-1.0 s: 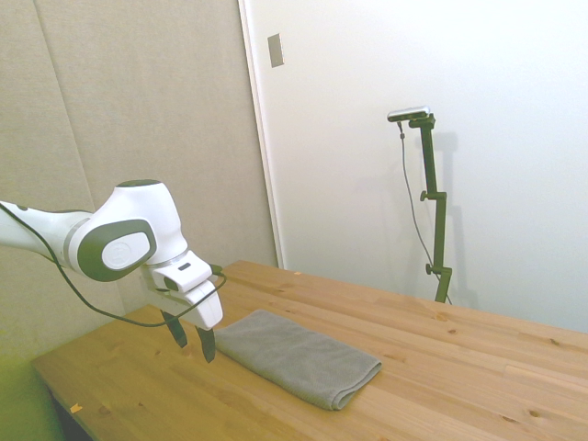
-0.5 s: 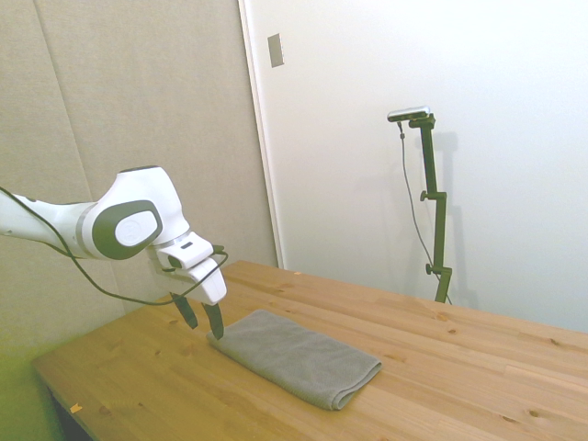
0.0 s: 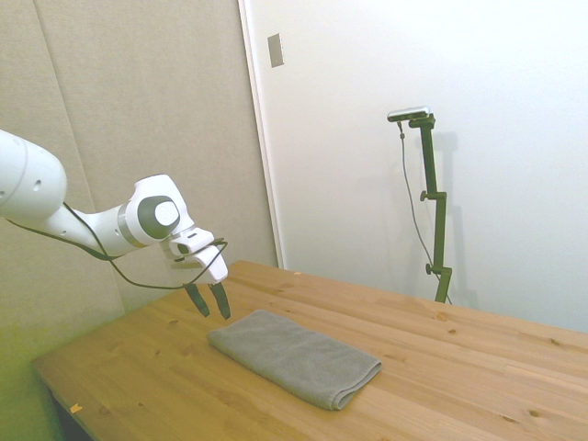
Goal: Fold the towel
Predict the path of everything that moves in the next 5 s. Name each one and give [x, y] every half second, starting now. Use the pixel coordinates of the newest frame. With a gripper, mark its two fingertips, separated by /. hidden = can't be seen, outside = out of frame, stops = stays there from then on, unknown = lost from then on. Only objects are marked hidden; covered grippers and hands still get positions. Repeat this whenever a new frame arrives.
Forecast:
gray towel: [296, 356] [296, 356] [296, 356] [296, 356] [295, 355] [291, 353] [287, 352] [287, 349] [290, 345] [293, 341] [303, 349]
gripper: [227, 315]/[208, 313] [234, 321]/[218, 323] [240, 319]/[227, 328] [245, 320]/[233, 330] [248, 326]/[239, 333] [245, 330]/[241, 333] [233, 323]/[232, 323] [233, 312]/[233, 312] [242, 296]/[242, 296] [272, 292]/[272, 292] [301, 318]/[301, 318]

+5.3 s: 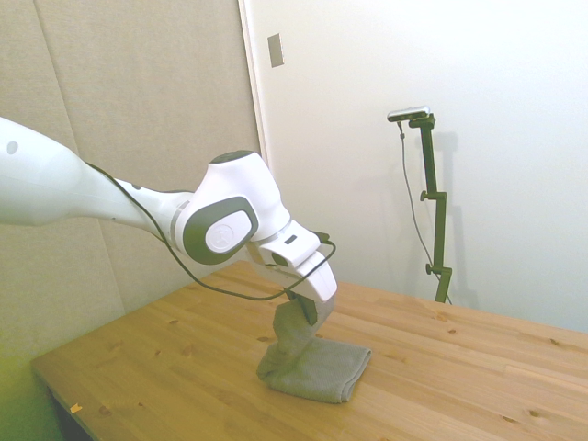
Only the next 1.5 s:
gray towel: [310, 356] [318, 362] [321, 366] [321, 367]
gripper: [315, 323]/[315, 323] [330, 329]/[330, 329] [337, 331]/[327, 325] [272, 329]/[251, 315]

